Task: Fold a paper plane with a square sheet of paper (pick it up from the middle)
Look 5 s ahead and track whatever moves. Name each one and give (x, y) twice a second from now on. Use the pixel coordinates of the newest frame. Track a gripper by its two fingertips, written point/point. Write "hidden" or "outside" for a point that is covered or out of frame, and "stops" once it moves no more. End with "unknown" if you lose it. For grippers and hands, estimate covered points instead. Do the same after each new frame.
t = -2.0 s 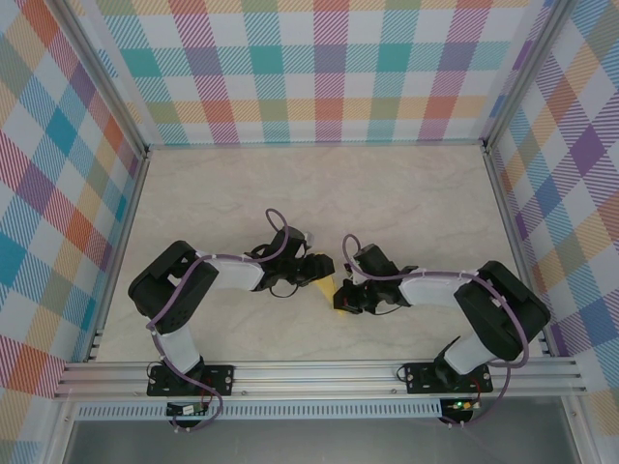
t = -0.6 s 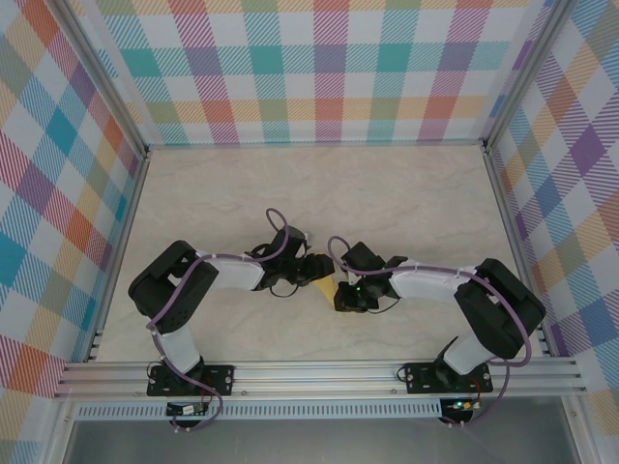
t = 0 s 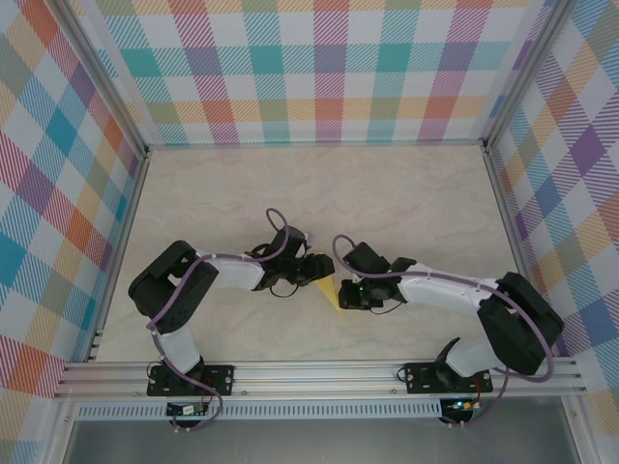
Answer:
robot's left gripper: (322, 276)/(334, 272) (322, 276)/(334, 272) (322, 276)/(334, 272) (322, 276)/(334, 272) (323, 276)/(334, 272) (323, 276)/(334, 272) (323, 277)/(335, 272) (324, 276)/(336, 272) (324, 274)/(336, 271) (321, 276)/(329, 274) (314, 270)/(322, 267)
robot's right gripper: (343, 303)/(347, 303) (329, 305)/(329, 305) (336, 309)/(336, 309) (330, 303)/(331, 303) (327, 290)/(328, 290) (335, 295)/(336, 295) (325, 292)/(326, 293) (328, 295)/(329, 295) stops

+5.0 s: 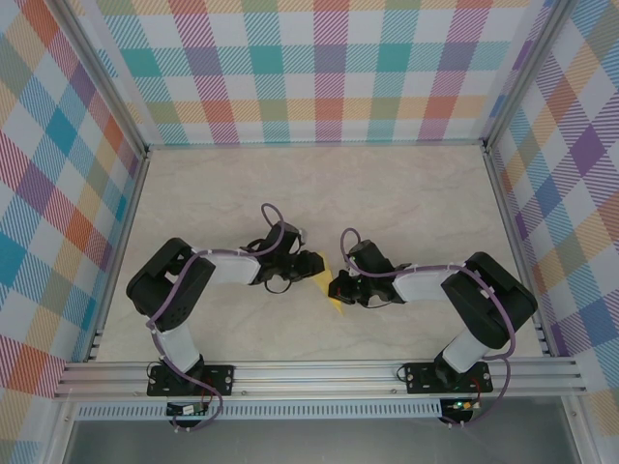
robot's left gripper: (314, 270)/(322, 267) (307, 263)/(315, 259) (291, 250)/(299, 246) (312, 251)/(320, 248) (317, 270)/(324, 267) stops
robot's right gripper: (329, 296)/(329, 296) (330, 296)/(330, 296) (330, 296)/(330, 296) (329, 295)/(329, 295) (329, 295)/(329, 295) (326, 291)/(326, 291) (321, 293)/(321, 293) (325, 297)/(326, 297) (335, 308)/(336, 308) (338, 307)/(340, 308) (343, 312)/(345, 312)

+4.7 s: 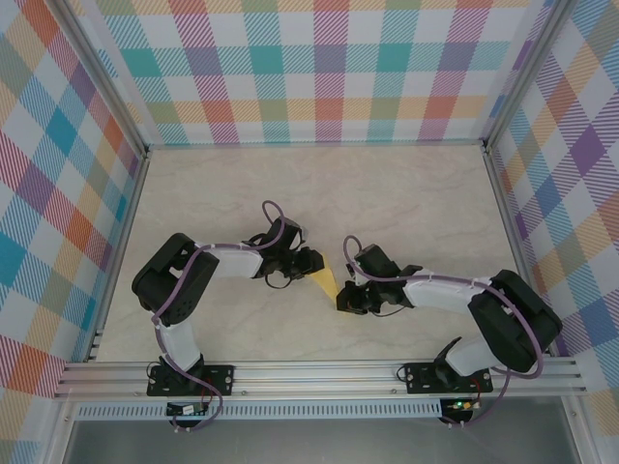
robot's left gripper: (317, 270)/(323, 268) (317, 270)/(323, 268) (317, 270)/(323, 268) (317, 270)/(324, 267) (314, 267)/(326, 263) (287, 261)/(308, 252) (301, 271)/(323, 266) (297, 277)/(308, 275) (295, 279)/(302, 277) (295, 280)/(302, 278) (290, 281)/(297, 279)
robot's right gripper: (337, 308)/(339, 308) (345, 312)/(347, 313) (349, 310)/(352, 310) (331, 293)/(336, 295) (333, 296)/(337, 297) (325, 299)/(329, 302) (350, 287)/(359, 292) (338, 288)/(348, 292) (320, 287)/(333, 291) (313, 293)/(325, 296) (311, 294)/(319, 295)

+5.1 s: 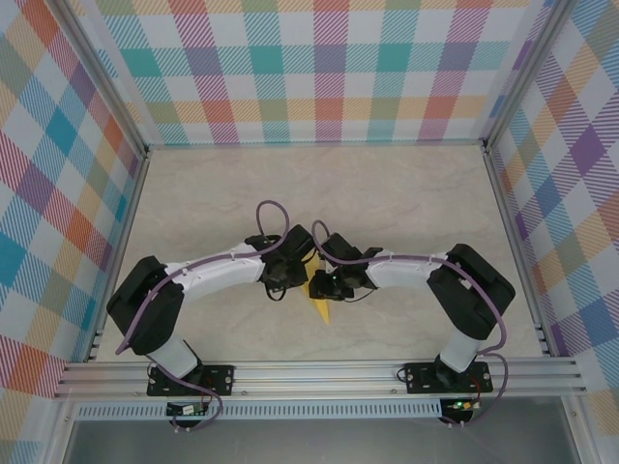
yellow folded paper plane: (315, 284) (313, 282) (327, 248) (333, 246) (330, 244) (331, 244) (337, 242) stops
robot's left gripper: (288, 281)/(295, 280) (270, 272)/(278, 269) (243, 275)/(252, 270) (235, 281)/(245, 275) (238, 281)/(248, 276) (240, 283)/(250, 277) (240, 283)/(252, 276) (202, 265)/(237, 253) (169, 251)/(203, 237) (186, 237)/(220, 231) (187, 233)/(220, 227)
robot's right gripper: (312, 295)/(320, 296) (318, 292)/(318, 292) (330, 254)/(330, 254) (334, 252)/(337, 252) (331, 254)/(339, 254) (329, 253)/(342, 253) (330, 232)/(352, 232) (419, 231)/(449, 236) (413, 238)/(441, 238) (408, 225)/(436, 224) (408, 224)/(440, 224)

